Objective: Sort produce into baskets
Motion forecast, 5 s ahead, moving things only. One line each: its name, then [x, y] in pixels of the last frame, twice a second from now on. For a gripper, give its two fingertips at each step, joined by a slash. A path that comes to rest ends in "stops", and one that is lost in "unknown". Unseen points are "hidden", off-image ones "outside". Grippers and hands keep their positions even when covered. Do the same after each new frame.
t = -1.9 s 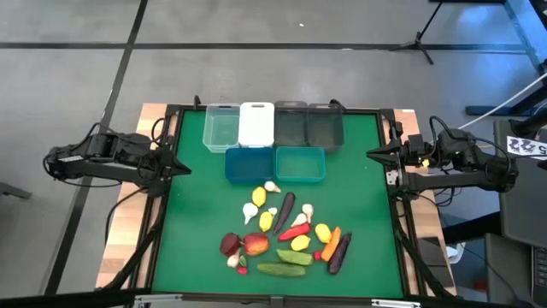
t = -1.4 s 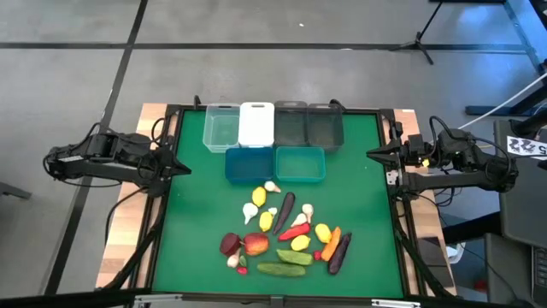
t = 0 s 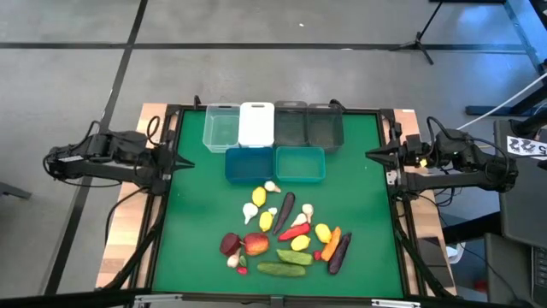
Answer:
robot's left gripper: [196, 165]/[196, 166] [197, 163]/[197, 164] [206, 160]/[206, 161] [225, 161]/[225, 162] [241, 165]/[241, 166] [246, 175]/[246, 179] [253, 176]/[253, 186] [248, 188]/[248, 198] [229, 207]/[231, 216] [229, 229]/[230, 235] [240, 226]/[239, 236]
robot's right gripper: [365, 156]/[364, 154] [373, 179]/[372, 177] [380, 171]/[379, 169] [372, 166]/[372, 164] [363, 169]/[363, 167] [364, 158]/[364, 153] [360, 163]/[360, 151] [339, 164]/[342, 153] [333, 166]/[337, 156] [331, 166]/[335, 155] [321, 184]/[322, 171]

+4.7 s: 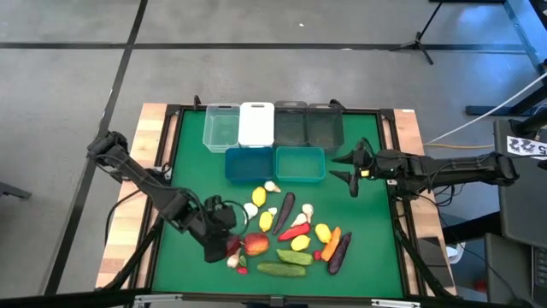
dark red apple: [230, 245] hidden hidden [230, 245] [230, 245] [230, 245] [231, 244] [231, 242] [231, 240] [231, 232] [235, 201]
robot's left gripper: [231, 229]/[232, 235] [252, 226]/[249, 241] [244, 226]/[243, 244] [229, 228]/[234, 244] [230, 237]/[236, 252] [228, 230]/[234, 246] [228, 234]/[235, 248] [227, 235]/[235, 249] [227, 237]/[233, 248] [229, 224]/[234, 236] [231, 198]/[237, 209]
robot's right gripper: [328, 173]/[330, 162] [317, 189]/[317, 176] [319, 193]/[319, 180] stops

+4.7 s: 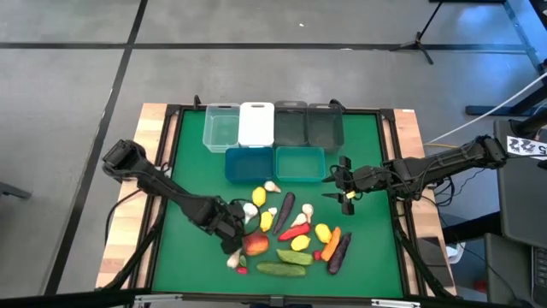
dark red apple: [232, 226] [237, 185] [242, 150] [247, 114] [250, 106] [250, 110] [251, 110] [252, 110] [252, 112] [253, 114] [254, 118]
robot's left gripper: [229, 219]/[235, 231] [233, 177]/[240, 188] [239, 126]/[248, 136] [245, 100]/[254, 110] [245, 101]/[253, 109] [247, 105]/[254, 113] [248, 105]/[255, 114] [249, 104]/[256, 113] [249, 106]/[256, 115] [249, 109]/[255, 118] [248, 108]/[256, 121]

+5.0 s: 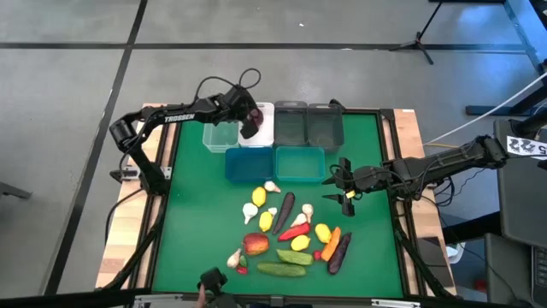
robot's left gripper: [248, 108]/[256, 121] [254, 148]/[256, 165] [245, 218]/[246, 237] [241, 231]/[243, 249] [241, 233]/[242, 251] [241, 233]/[243, 250] [244, 235]/[245, 249] [242, 237]/[245, 251] stops

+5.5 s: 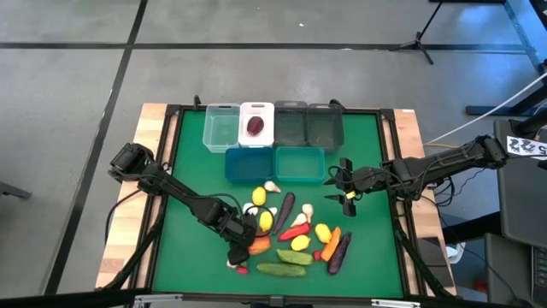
red and yellow apple: [258, 242] [258, 234] [260, 221] [259, 189] [258, 158] [257, 127] [256, 130] [255, 134] stops
robot's left gripper: [244, 241]/[244, 244] [245, 240]/[245, 240] [249, 224]/[249, 224] [252, 175]/[252, 175] [250, 132]/[250, 132] [252, 132]/[252, 132] [253, 137]/[253, 137] [252, 134]/[255, 139] [254, 140]/[257, 150] [281, 178]/[282, 188] [286, 192]/[291, 200]

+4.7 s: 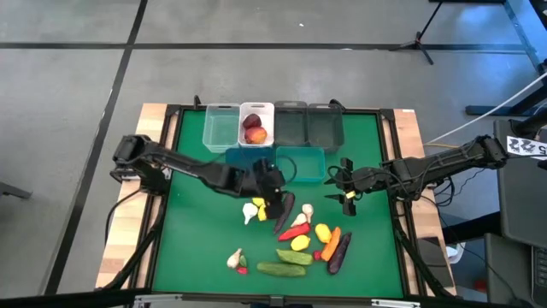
slender dark eggplant: [285, 212] [285, 212] [285, 212] [289, 216] [288, 217] [287, 217] [286, 213] [278, 198] [264, 177] [256, 169] [251, 163]
robot's left gripper: [285, 182]/[289, 192] [285, 195]/[291, 203] [286, 202]/[291, 209] [289, 208]/[294, 215] [288, 213]/[292, 221] [289, 213]/[291, 217] [289, 211]/[290, 215] [285, 190]/[286, 192] [255, 159]/[256, 162] [256, 163]/[257, 166] [253, 159]/[253, 162]

